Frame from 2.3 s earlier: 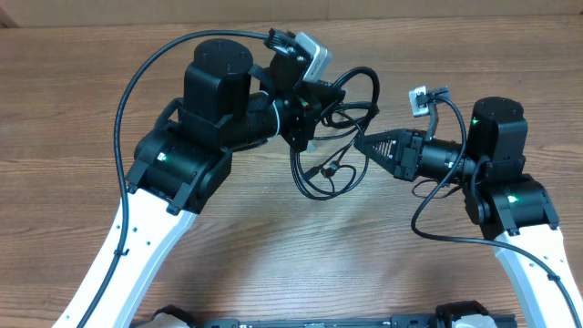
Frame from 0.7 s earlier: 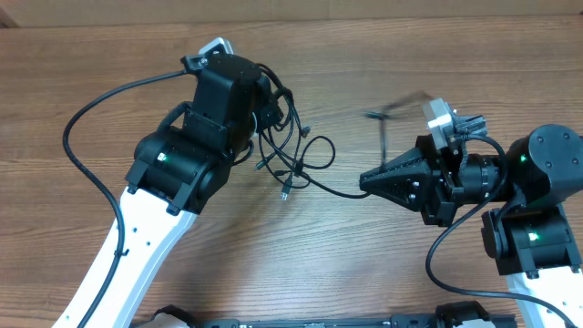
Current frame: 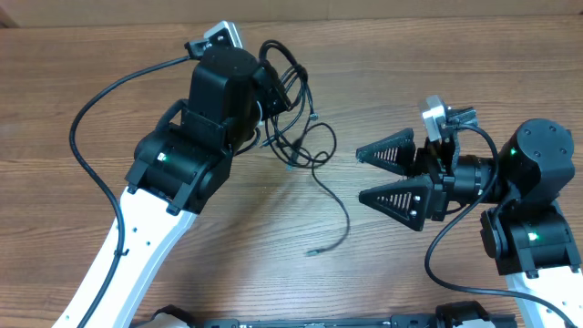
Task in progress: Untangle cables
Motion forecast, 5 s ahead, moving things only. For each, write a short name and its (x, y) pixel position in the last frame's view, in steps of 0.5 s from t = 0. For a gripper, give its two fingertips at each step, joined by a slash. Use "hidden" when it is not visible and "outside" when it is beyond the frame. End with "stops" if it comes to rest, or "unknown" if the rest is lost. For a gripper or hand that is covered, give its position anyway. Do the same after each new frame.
tangled black cables: (299, 132) (315, 132) (318, 147) (321, 162) (325, 174) (332, 179) (333, 180) (336, 182) (335, 180) (333, 177) (334, 172)
robot's left gripper: (273, 72)/(273, 72) (302, 73)/(303, 73) (329, 95)/(329, 95) (333, 106)/(333, 106) (335, 128)/(335, 128) (346, 138)/(346, 138) (359, 132)/(359, 132) (363, 136)/(363, 137) (358, 133)/(359, 134) (337, 124)/(338, 124) (321, 126)/(322, 126)
robot's right gripper: (361, 193)/(358, 153) (354, 163)/(365, 141) (354, 161)/(371, 137) (354, 160)/(369, 136) (352, 178)/(365, 135) (352, 183)/(364, 134) (352, 182)/(359, 147) (354, 174)/(356, 161) (355, 168)/(355, 168) (355, 164)/(355, 164) (359, 141)/(359, 141)

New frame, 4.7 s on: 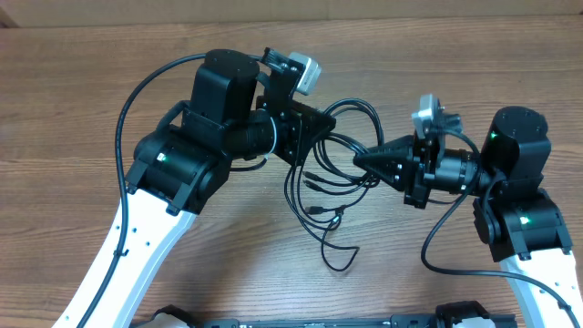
tangled black cables: (332, 175) (336, 170) (344, 161) (351, 147) (323, 143) (310, 141) (336, 137) (361, 140) (381, 146) (389, 146) (393, 146)
robot's left gripper: (332, 122)/(332, 122) (316, 125)/(316, 125) (309, 129)/(310, 129) (307, 126)/(307, 126) (305, 121)/(305, 121) (309, 114)/(309, 114) (337, 113)/(338, 114) (365, 117)/(365, 117) (393, 127)/(393, 127) (397, 130)/(398, 131) (409, 138)/(409, 138)
robot's right gripper: (356, 157)/(356, 157) (363, 132)/(363, 132) (381, 112)/(381, 112) (413, 109)/(413, 109) (438, 122)/(438, 122) (426, 117)/(435, 130) (413, 126)/(416, 138) (396, 130)/(399, 146) (396, 129)/(399, 144) (401, 125)/(404, 138) (402, 127)/(404, 133)

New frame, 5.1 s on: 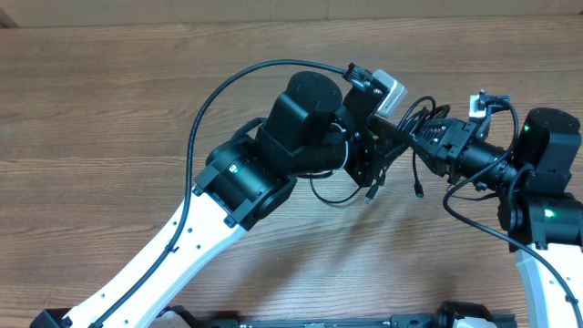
tangled black cables: (394, 146) (395, 148) (392, 147) (384, 143) (380, 142) (380, 144) (375, 149) (397, 142) (414, 149) (362, 164) (357, 169)
robot's left gripper: (409, 138)/(410, 138) (412, 141)/(412, 141) (391, 134)/(391, 134) (370, 132)/(370, 132) (353, 136)/(353, 136) (329, 143)/(329, 143) (312, 151)/(312, 151) (313, 148)/(313, 148) (322, 143)/(322, 143) (337, 147)/(338, 147) (343, 145)/(344, 145)
robot's right gripper: (402, 127)/(404, 133) (403, 130)/(403, 130) (402, 129)/(402, 129) (400, 122)/(400, 122) (404, 109)/(404, 109) (412, 92)/(412, 92) (440, 86)/(440, 86) (497, 94)/(497, 94) (517, 103)/(517, 103) (507, 119)/(504, 122) (515, 104)/(497, 137)

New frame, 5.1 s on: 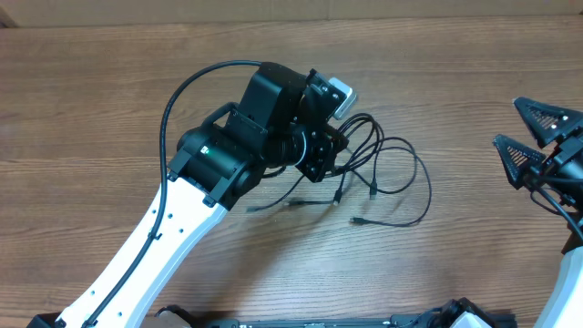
tangled black cables: (359, 169) (377, 149) (386, 124) (395, 126) (395, 131) (388, 137) (371, 142) (353, 148) (346, 157) (336, 156) (317, 152)
robot's left gripper: (346, 141)/(346, 141) (367, 116)/(367, 116) (387, 89)/(387, 89) (401, 95)/(401, 95) (412, 94)/(412, 95) (402, 89)/(402, 89) (378, 84)/(378, 84) (346, 97)/(346, 97) (322, 122)/(322, 122) (294, 119)/(294, 119) (276, 112)/(276, 112)
robot's right gripper: (513, 105)/(496, 136) (462, 114)/(452, 136) (424, 126)/(426, 140) (415, 148)/(428, 132) (399, 167)/(410, 139) (381, 171)/(384, 161) (382, 167)/(382, 167) (383, 163)/(383, 163) (389, 133)/(389, 133) (395, 119)/(395, 119) (438, 109)/(440, 109)

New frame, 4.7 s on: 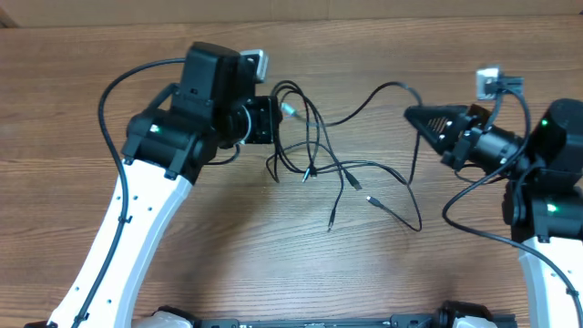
tangled black cables: (332, 155) (308, 149) (308, 135) (295, 133) (261, 175) (255, 173) stops
robot's left gripper: (279, 115)/(279, 115) (278, 107)/(278, 107) (297, 94)/(297, 94) (267, 92)/(267, 92) (235, 96)/(253, 98) (211, 111)/(247, 112) (173, 132)/(220, 125) (158, 133)/(204, 139) (144, 131)/(196, 145) (158, 132)/(205, 146) (158, 132)/(205, 146)
robot's right gripper: (410, 110)/(410, 110) (435, 111)/(449, 116) (433, 114)/(446, 122) (430, 119)/(444, 129) (430, 120)/(445, 130) (412, 128)/(428, 138) (372, 143)/(396, 153) (340, 161)/(370, 173) (318, 184)/(356, 192) stops

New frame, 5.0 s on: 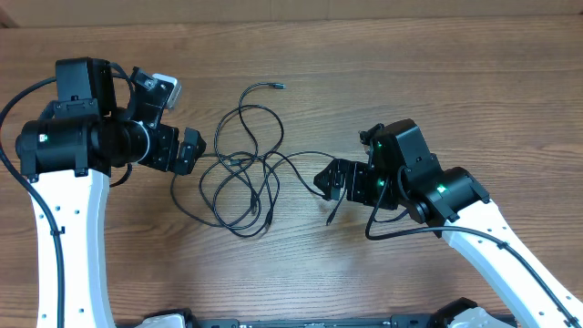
tangled black cables: (255, 173) (255, 173) (255, 173) (255, 173) (255, 173) (255, 173) (255, 173) (255, 173) (255, 173) (265, 166) (279, 156)
robot's right gripper: (318, 182)/(356, 190) (306, 200)/(345, 208) (266, 226)/(305, 230) (256, 216)/(294, 228) (243, 229)/(273, 237) (242, 234)/(266, 241) (241, 228)/(255, 232) (246, 223)/(256, 226) (248, 230)/(248, 230) (286, 205)/(286, 205) (322, 126)/(322, 126)

